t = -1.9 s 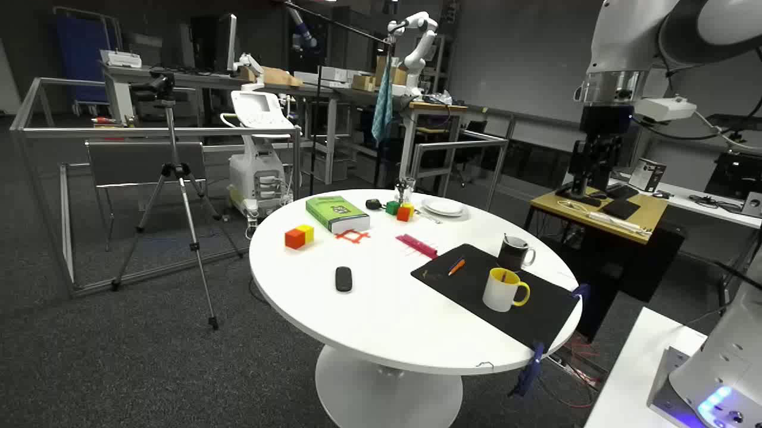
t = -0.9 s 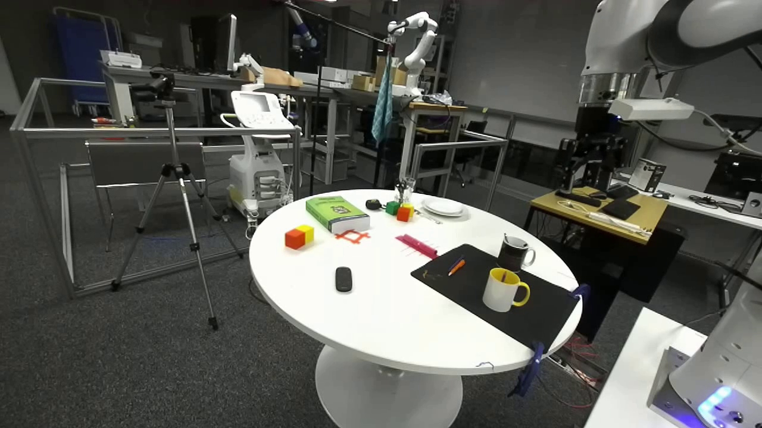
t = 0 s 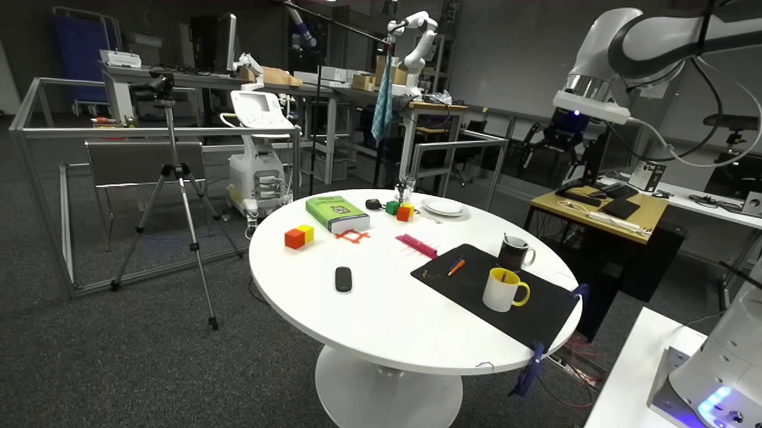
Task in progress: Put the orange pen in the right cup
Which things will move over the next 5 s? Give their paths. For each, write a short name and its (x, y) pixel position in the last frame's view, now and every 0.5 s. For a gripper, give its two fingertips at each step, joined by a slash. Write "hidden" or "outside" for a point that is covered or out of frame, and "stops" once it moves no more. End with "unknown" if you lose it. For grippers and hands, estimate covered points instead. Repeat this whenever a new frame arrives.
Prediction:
gripper: (561, 179)/(526, 168) (527, 186)/(500, 169) (521, 195)/(494, 179) (518, 194)/(488, 177) (522, 200)/(492, 184) (523, 210)/(495, 196) (519, 227)/(491, 214) (516, 230)/(489, 217) (511, 233)/(485, 220) (508, 246)/(483, 234) (500, 252)/(476, 241)

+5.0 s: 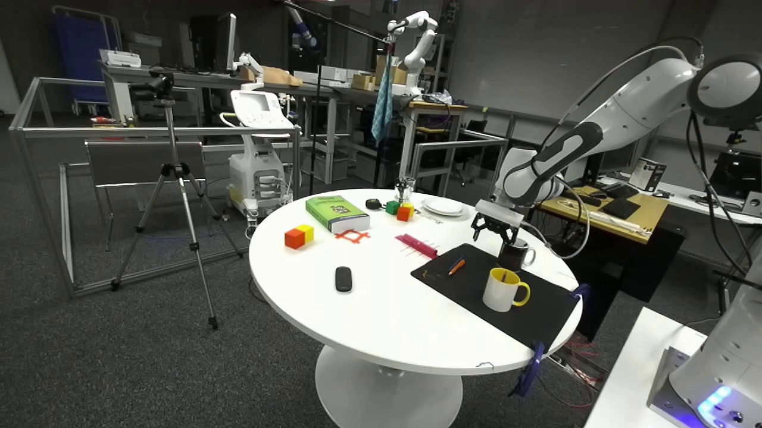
gripper: (500, 252)/(476, 241) (493, 257)/(469, 248) (491, 262)/(467, 254) (488, 266)/(464, 259) stops

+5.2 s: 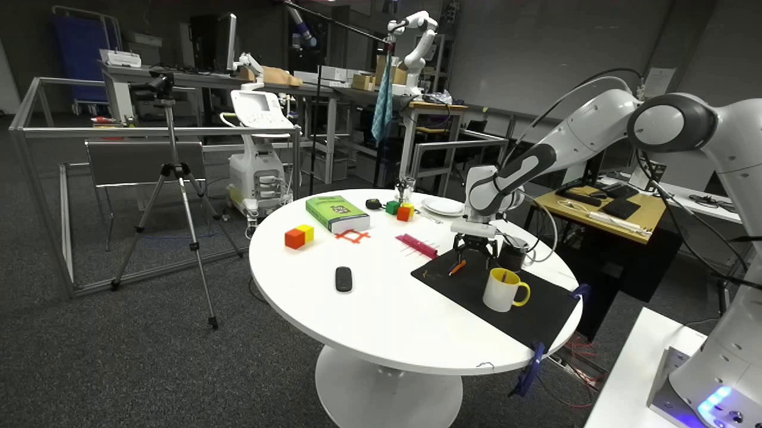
orange pen: (456, 267) (456, 267) (458, 267) (462, 270) (468, 272) (465, 251) (480, 223) (511, 212) (535, 216) (539, 221) (527, 229)
gripper: (486, 269)/(461, 263) (485, 269)/(460, 263) (484, 269)/(460, 263) (477, 269)/(467, 267) (475, 266)/(471, 266) (471, 246)/(468, 246) (483, 211)/(481, 211) (514, 197)/(511, 197) (538, 195)/(534, 195) (543, 199)/(539, 199) (531, 207)/(528, 207)

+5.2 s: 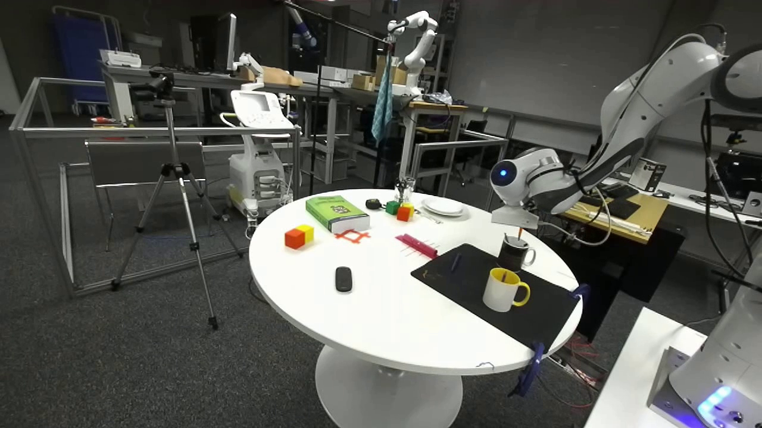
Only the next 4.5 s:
orange pen: (520, 232) hidden hidden hidden hidden (508, 247) stops
gripper: (526, 208)/(523, 208) (519, 210)/(516, 209) (514, 217)/(511, 216) (511, 223)/(508, 223) (514, 223)/(498, 221) (511, 209)/(487, 203) (497, 210)/(473, 201) (494, 216)/(469, 208) stops

